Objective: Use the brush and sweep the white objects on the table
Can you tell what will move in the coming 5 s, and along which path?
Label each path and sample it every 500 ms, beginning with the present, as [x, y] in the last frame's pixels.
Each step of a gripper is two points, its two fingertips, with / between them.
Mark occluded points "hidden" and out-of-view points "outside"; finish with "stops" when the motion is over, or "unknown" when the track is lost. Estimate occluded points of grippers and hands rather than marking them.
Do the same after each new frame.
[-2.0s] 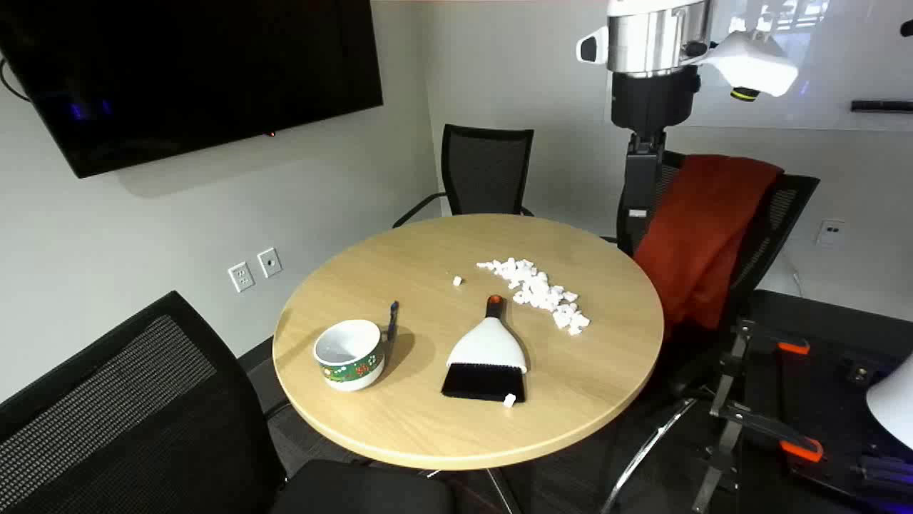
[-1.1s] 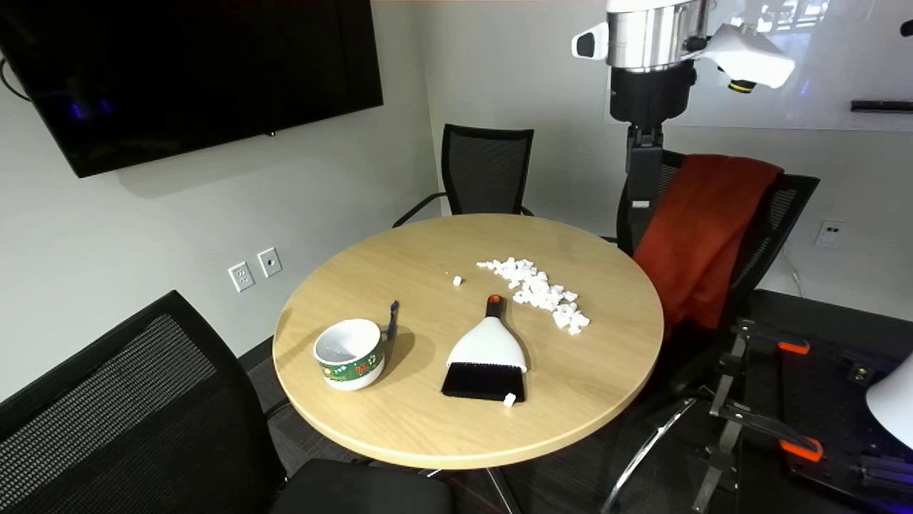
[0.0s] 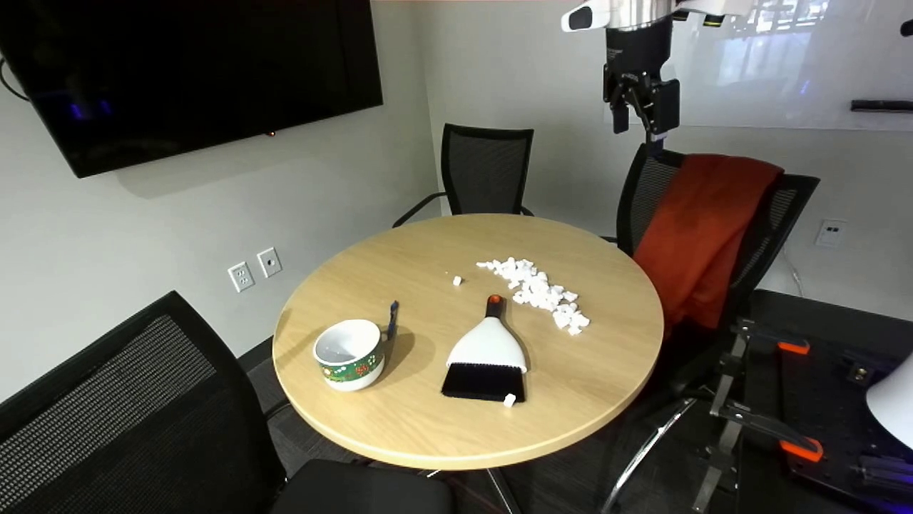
gripper: [619, 132]/[650, 153] [600, 116]/[643, 131] [574, 128]/[617, 141] [566, 142]/[612, 151] [549, 175]/[597, 173] [524, 216]/[568, 209] [517, 217]/[560, 212] [490, 244]/[530, 245] [481, 271]/[521, 274] [480, 275]/[520, 278] [475, 290]/[516, 294]

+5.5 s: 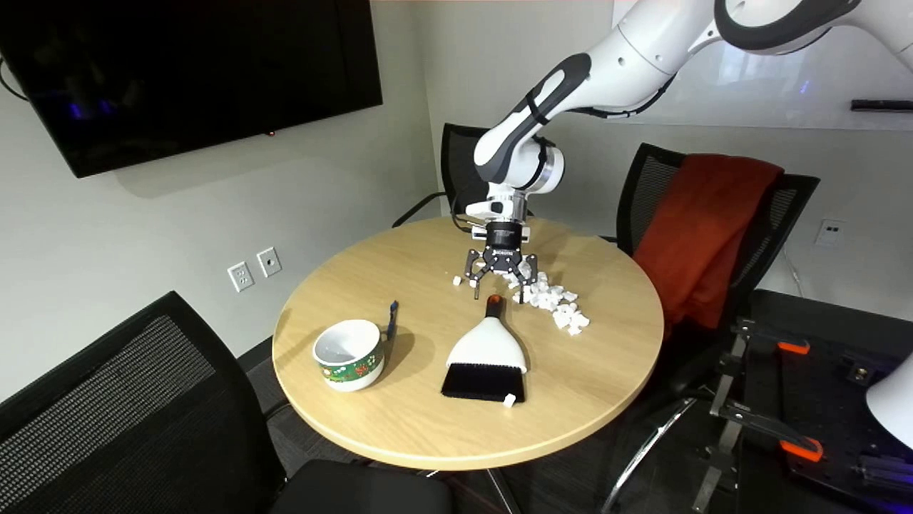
white hand brush with black bristles: [486, 356] [486, 356] [486, 356] [486, 356] [485, 354] [482, 348] [478, 342] [477, 332] [479, 319] [450, 293] [440, 255]
small white piece: [509, 400] [509, 400] [509, 400] [509, 400] [508, 398] [505, 393] [502, 388] [501, 377] [501, 363] [445, 347] [436, 344]
gripper: [478, 300]/[519, 304] [479, 308]/[519, 313] [472, 315]/[512, 320] [467, 321]/[507, 326] [468, 326]/[504, 330] [477, 331]/[493, 333] [475, 325]/[492, 327] [477, 283]/[493, 286] [479, 289]/[495, 292] [463, 273]/[477, 279] [465, 243]/[475, 251]

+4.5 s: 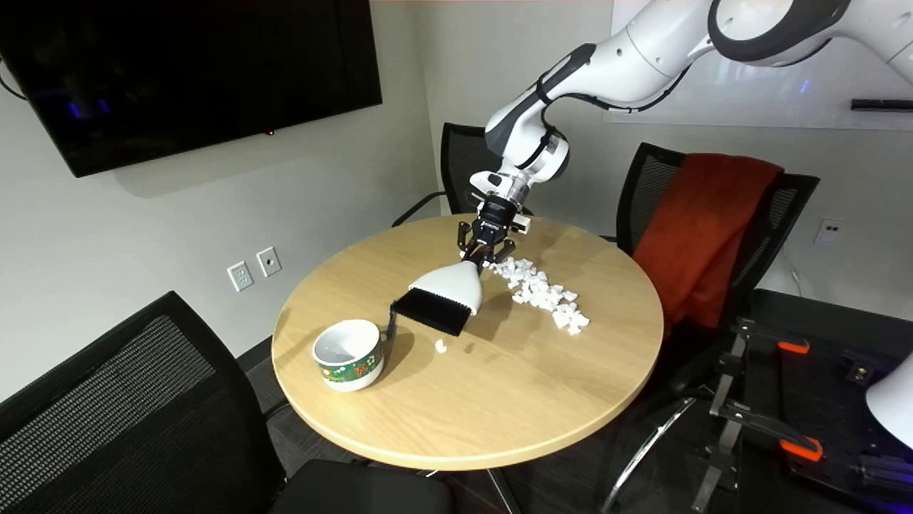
white hand brush with black bristles: [448, 291] [440, 252] [438, 248] [444, 240] [458, 231] [471, 227] [478, 237] [486, 234] [494, 230] [503, 227] [508, 222]
gripper: [462, 271]/[476, 277] [466, 242]/[476, 250] [468, 247]/[477, 255] [459, 227]/[463, 234] [476, 207]/[475, 212] [501, 231]/[498, 236] [504, 236]/[501, 241] [511, 232]/[504, 235] [523, 230]/[514, 233] [530, 226]/[521, 229] [541, 227]/[531, 233]

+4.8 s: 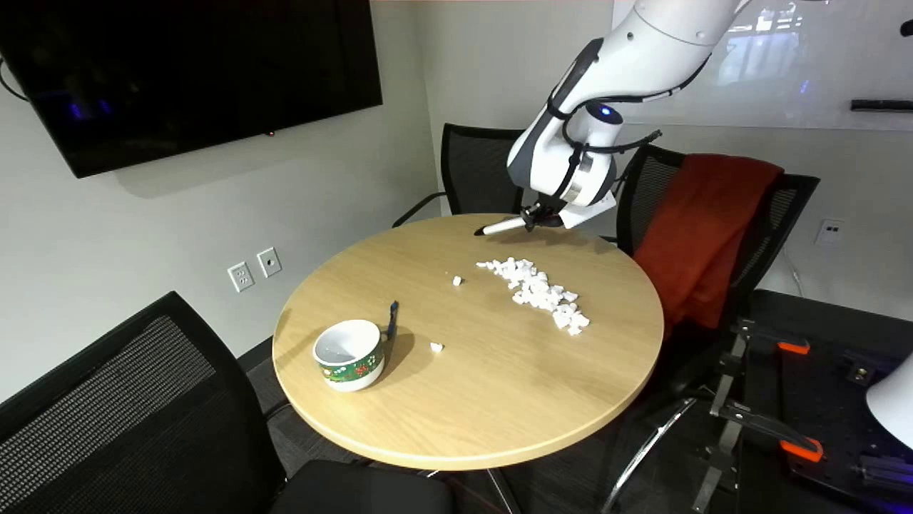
white hand brush with black bristles: [514, 223] [499, 222] [495, 227] [505, 242] [515, 257] [531, 270] [544, 261] [542, 231] [531, 202] [521, 191] [519, 204]
gripper: [541, 223]/[531, 228] [530, 224]/[520, 230] [520, 225]/[510, 229] [532, 239]/[523, 244] [543, 255]/[534, 262] [563, 269]/[554, 277] [582, 266]/[573, 275] [575, 226]/[564, 233] [561, 197]/[550, 204] [551, 178]/[541, 183] [548, 197]/[538, 202]

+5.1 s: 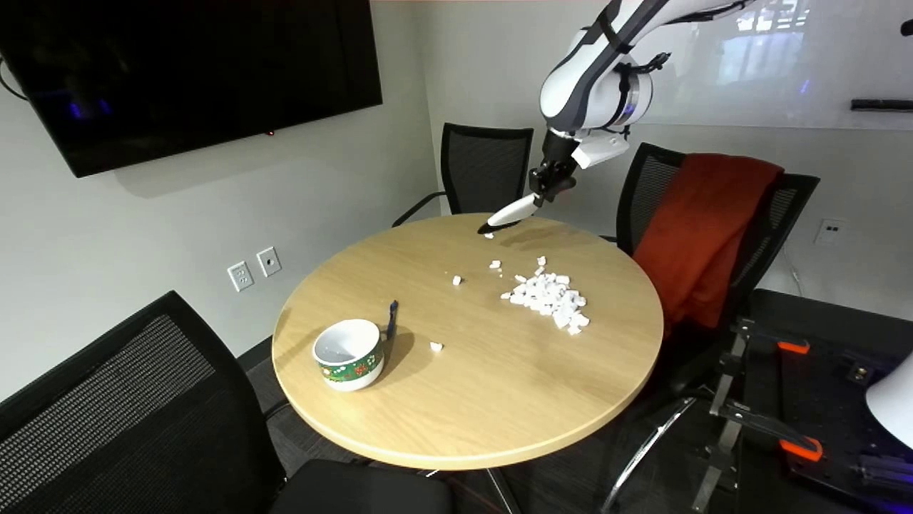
white hand brush with black bristles: [519, 207] [515, 225] [519, 237] [526, 247] [537, 236] [548, 221] [559, 206] [551, 227] [541, 253] [538, 255] [544, 220]
gripper: [548, 200]/[538, 204] [542, 217]/[533, 223] [535, 228]/[526, 234] [549, 236]/[542, 244] [571, 247]/[564, 255] [574, 230]/[565, 238] [590, 201]/[577, 205] [579, 227]/[564, 229] [567, 249]/[553, 250] [569, 253]/[556, 256] [574, 220]/[561, 222]

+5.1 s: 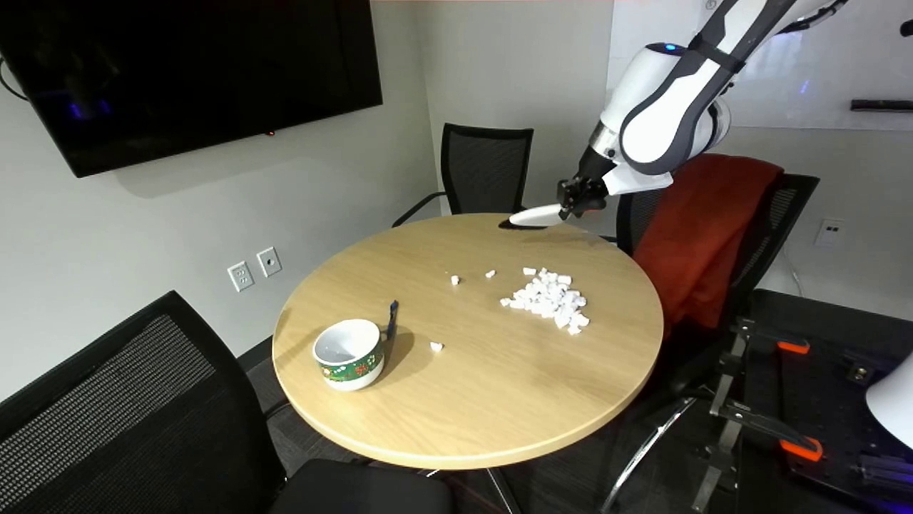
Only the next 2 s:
white hand brush with black bristles: [545, 214] [556, 177] [532, 203] [526, 227] [522, 235]
gripper: [576, 213]/[563, 215] [585, 176]/[573, 179] [552, 203]/[540, 208] [551, 228]/[540, 233] [548, 237]/[533, 245]

